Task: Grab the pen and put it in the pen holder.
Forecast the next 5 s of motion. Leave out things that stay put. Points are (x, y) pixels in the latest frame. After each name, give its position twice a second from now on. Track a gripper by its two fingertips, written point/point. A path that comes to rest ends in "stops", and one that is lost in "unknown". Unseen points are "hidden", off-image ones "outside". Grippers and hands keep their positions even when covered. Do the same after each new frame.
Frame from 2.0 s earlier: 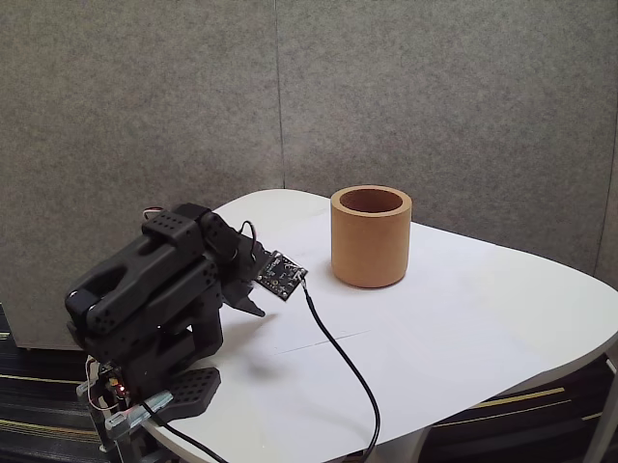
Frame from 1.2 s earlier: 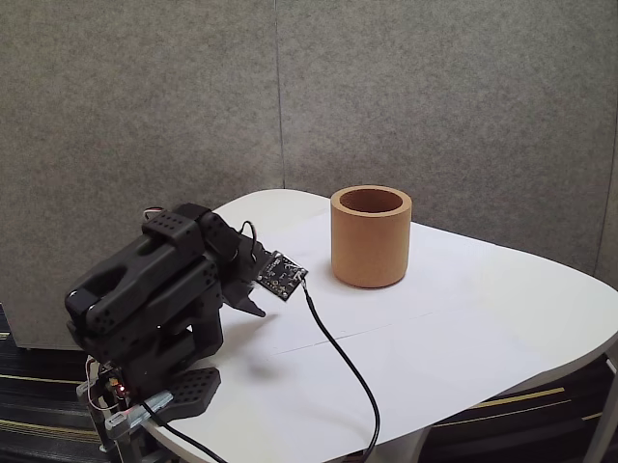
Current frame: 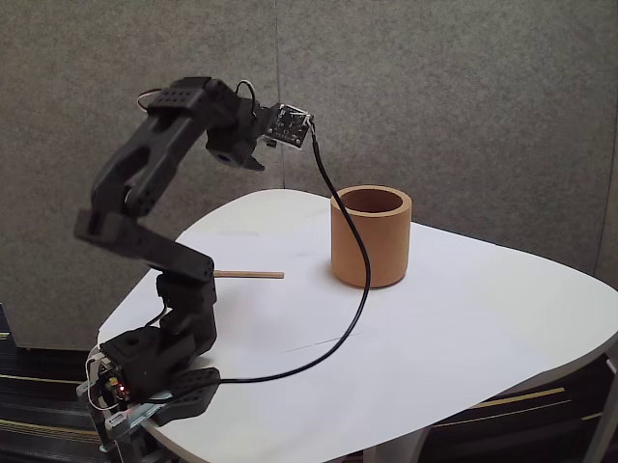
wooden pen: (239, 274) (239, 274) (239, 274) (239, 274) (239, 274) (239, 274) (239, 274) (237, 281) (247, 239) (257, 197) (267, 155)
gripper: (266, 177)/(266, 164) (230, 235)/(229, 225) (228, 277)/(229, 269) (233, 265)/(233, 257) (223, 276)/(224, 256) (222, 288)/(223, 269) (222, 295)/(223, 278) (224, 293)/(224, 291) (223, 293)/(223, 292) (228, 268)/(228, 268) (265, 158)/(265, 158)

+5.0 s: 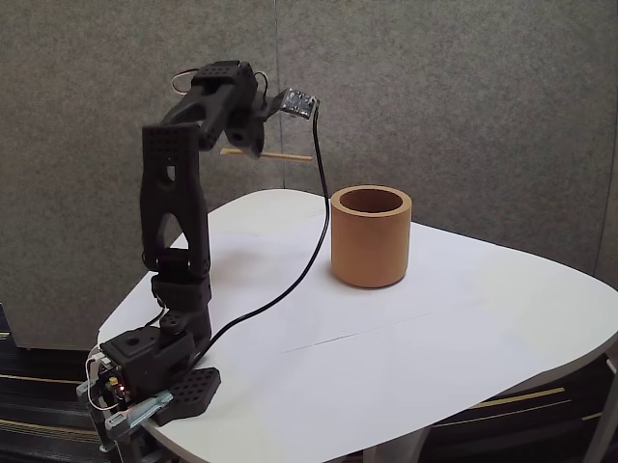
wooden pen: (267, 155) (350, 117) (406, 95) (390, 105) (378, 117) (378, 150) (375, 161) (376, 197) (378, 205) (381, 214) (382, 217)
gripper: (265, 158)/(265, 158) (350, 128)/(350, 128) (406, 94)/(406, 93) (378, 124)/(378, 124) (379, 123)/(378, 123) (379, 156)/(379, 156) (377, 167)/(377, 167) (377, 202)/(377, 202) (379, 196)/(379, 196) (380, 196)/(369, 192) (389, 149)/(378, 146)

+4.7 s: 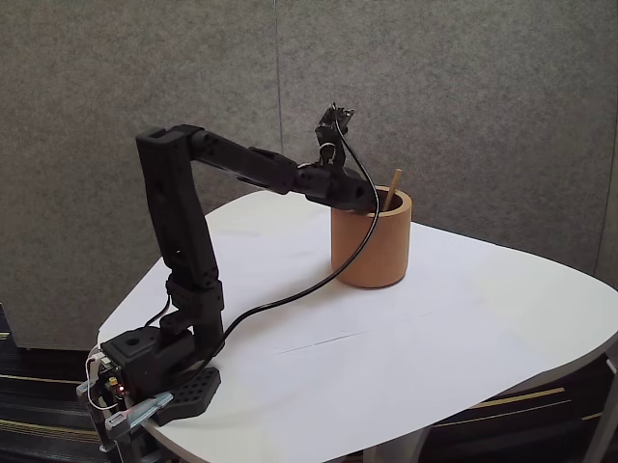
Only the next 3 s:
gripper: (381, 195)/(370, 190) (390, 114)/(379, 111) (310, 95)/(297, 93) (284, 155)/(274, 144) (251, 286)/(252, 273) (244, 318)/(246, 305) (244, 318)/(246, 305)

